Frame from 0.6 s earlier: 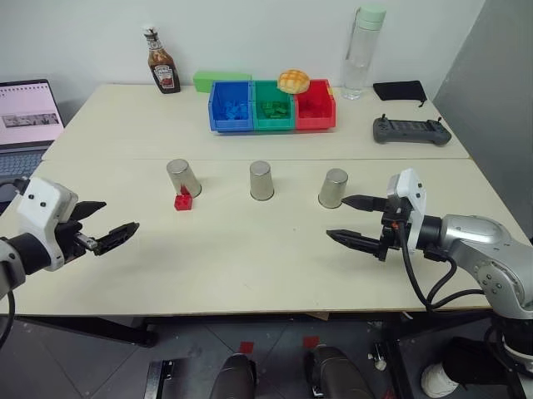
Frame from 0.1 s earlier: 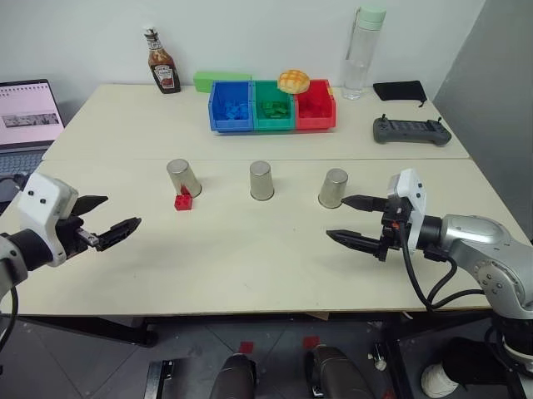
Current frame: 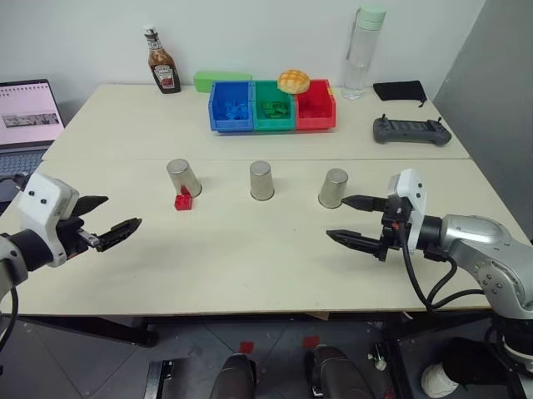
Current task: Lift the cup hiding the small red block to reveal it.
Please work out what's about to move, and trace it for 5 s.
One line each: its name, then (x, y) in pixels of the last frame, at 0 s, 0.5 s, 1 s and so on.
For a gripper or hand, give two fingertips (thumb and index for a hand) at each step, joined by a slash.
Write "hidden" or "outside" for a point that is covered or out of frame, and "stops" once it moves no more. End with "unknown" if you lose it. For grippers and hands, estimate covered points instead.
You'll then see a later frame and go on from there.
metal cup: (184, 178) (184, 178) (184, 178) (184, 178) (180, 185) (183, 181) (217, 167) (259, 182) stops
metal cup: (261, 180) (261, 180) (261, 180) (261, 180) (261, 180) (257, 187) (227, 192) (182, 185) (181, 185) stops
left gripper: (109, 198)/(142, 219) (113, 200)/(145, 221) (117, 202)/(148, 222) (116, 201)/(146, 221) (114, 200)/(145, 220) (113, 199)/(144, 220) (114, 197)/(145, 218) (122, 193)/(153, 214) (148, 189)/(176, 213) (160, 188)/(185, 215) (161, 191)/(186, 218)
right gripper: (341, 200)/(326, 232) (344, 201)/(329, 234) (346, 202)/(332, 236) (345, 202)/(332, 237) (344, 203)/(331, 238) (342, 204)/(330, 239) (341, 204)/(328, 238) (337, 199)/(322, 233) (318, 184)/(299, 213) (281, 166)/(258, 188) (259, 167)/(242, 186)
hand on the left: outside outside outside (307, 145)/(292, 142) (187, 190)/(161, 181) (193, 186)/(167, 176) (228, 170)/(202, 155) (277, 183)/(244, 163) outside outside outside
hand on the right: outside outside outside outside outside (304, 136)/(294, 135) (214, 181)/(197, 191) (227, 160)/(198, 163) (496, 126)/(492, 131) outside outside

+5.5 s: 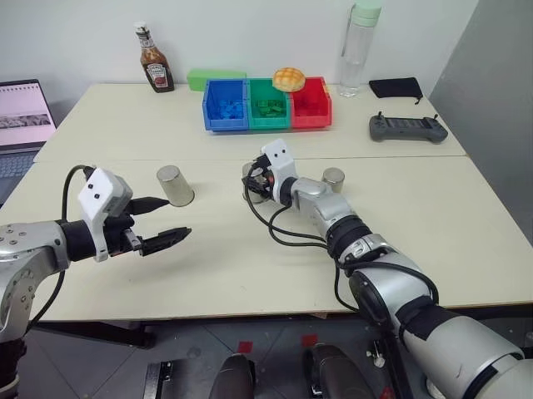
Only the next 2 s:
metal cup: (254, 183) (266, 178) (286, 173) (288, 180) (292, 179)
left gripper: (170, 202)/(192, 229) (178, 204)/(198, 233) (184, 203)/(203, 232) (187, 202)/(205, 231) (162, 204)/(185, 232)
right gripper: (258, 168)/(242, 180) (270, 163)/(254, 175) (288, 158)/(272, 170) (290, 155)/(270, 170) (311, 145)/(285, 170)

